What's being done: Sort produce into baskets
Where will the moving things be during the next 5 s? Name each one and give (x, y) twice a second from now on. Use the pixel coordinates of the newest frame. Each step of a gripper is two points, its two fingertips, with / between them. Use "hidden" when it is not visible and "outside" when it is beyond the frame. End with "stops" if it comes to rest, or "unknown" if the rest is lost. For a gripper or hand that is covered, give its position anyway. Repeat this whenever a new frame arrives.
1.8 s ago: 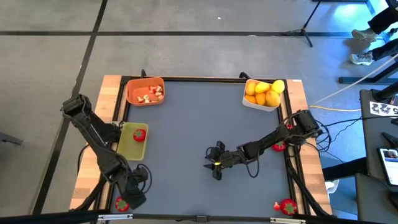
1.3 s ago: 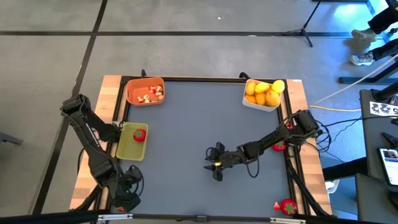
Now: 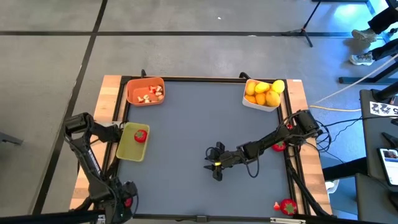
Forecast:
red tomato: (126, 201) (128, 185) (131, 168) (133, 152) hidden hidden hidden hidden hidden hidden hidden
robot's left gripper: (121, 195)/(125, 209) (121, 198)/(125, 209) (125, 177)/(132, 188) (127, 151)/(137, 159) (132, 147)/(141, 154) (133, 147)/(141, 155) (133, 147)/(142, 156) (133, 146)/(142, 156) (133, 147)/(142, 156) stops

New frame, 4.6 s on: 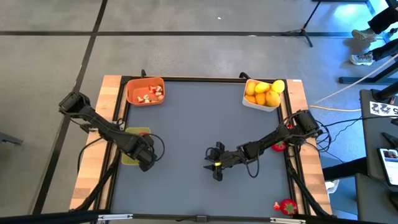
robot's left gripper: (137, 150)/(145, 160) (136, 149)/(143, 159) (132, 148)/(141, 160) (139, 148)/(147, 160) (153, 148)/(158, 160) (166, 152)/(167, 165) (168, 148)/(169, 162) (171, 150)/(174, 164) stops
robot's right gripper: (204, 167)/(205, 159) (204, 167)/(205, 159) (204, 167)/(205, 160) (205, 169)/(205, 162) (211, 166)/(212, 158) (222, 159)/(223, 151) (240, 153)/(242, 146) (265, 148)/(269, 141) (266, 148)/(270, 141) (268, 151)/(275, 138) (264, 153)/(268, 141)

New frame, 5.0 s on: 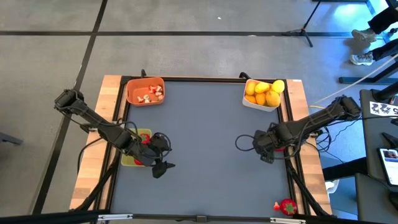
robot's left gripper: (172, 151)/(175, 165) (172, 151)/(175, 165) (172, 150)/(175, 165) (172, 150)/(175, 165) (172, 150)/(175, 165) (172, 150)/(175, 165) (172, 150)/(175, 165) (172, 150)/(175, 165) (172, 150)/(175, 165) (177, 151)/(179, 166) (187, 155)/(191, 170)
robot's right gripper: (264, 153)/(268, 141) (274, 152)/(277, 140) (275, 154)/(279, 142) (275, 150)/(279, 139) (277, 151)/(280, 139) (280, 151)/(281, 139) (279, 145)/(279, 134) (277, 142)/(276, 134) (261, 146)/(262, 138) (233, 154)/(234, 146) (216, 160)/(217, 151)

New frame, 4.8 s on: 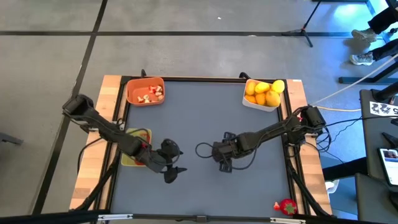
red tomato: hidden hidden hidden (208, 157) (208, 158) (208, 159) (208, 161) (196, 160) (166, 159) (144, 158) hidden
robot's left gripper: (183, 154)/(186, 169) (190, 155)/(194, 169) (192, 155)/(196, 170) (193, 155)/(197, 169) (202, 153)/(205, 168) (212, 150)/(214, 165) (210, 154)/(211, 167) (207, 158)/(208, 170) (167, 151)/(171, 164) (137, 147)/(142, 158) (131, 137)/(133, 149)
robot's right gripper: (220, 159)/(222, 150) (212, 163)/(214, 150) (207, 164)/(209, 151) (216, 166)/(217, 152) (236, 167)/(238, 154) (241, 171)/(244, 158) (240, 171)/(243, 158) (237, 170)/(241, 158) (234, 171)/(238, 159) (231, 173)/(235, 160) (230, 173)/(233, 161)

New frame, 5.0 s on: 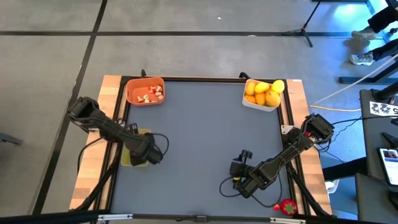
robot's left gripper: (131, 137)/(133, 149) (132, 136)/(134, 148) (132, 134)/(133, 149) (131, 132)/(133, 148) (133, 137)/(135, 153) (155, 153)/(157, 170) (165, 158)/(166, 176) stops
robot's right gripper: (230, 173)/(233, 161) (229, 173)/(233, 161) (229, 174)/(232, 161) (229, 174)/(232, 161) (230, 175)/(233, 162) (248, 196)/(249, 182) (270, 208)/(273, 194) (287, 209)/(289, 195) (289, 215)/(290, 200) (290, 212)/(291, 201) (286, 209)/(288, 199)

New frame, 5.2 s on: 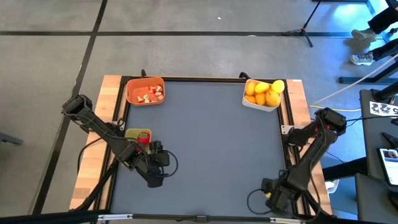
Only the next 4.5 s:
red tomato: hidden (241, 174) (212, 159) (197, 146) (180, 148) (160, 144) (145, 144) (142, 146) stops
robot's left gripper: (168, 156)/(168, 174) (174, 153)/(176, 171) (172, 152)/(175, 169) (159, 138)/(162, 155) (153, 124)/(157, 140) (152, 121)/(157, 137) (152, 118)/(158, 134) stops
robot's right gripper: (281, 204)/(283, 194) (242, 176)/(244, 167) (215, 164)/(217, 155) (200, 151)/(202, 142) (183, 152)/(185, 142) (162, 149)/(165, 140) (144, 148)/(146, 139) (144, 149)/(148, 138) (154, 152)/(157, 138) (186, 167)/(186, 151)

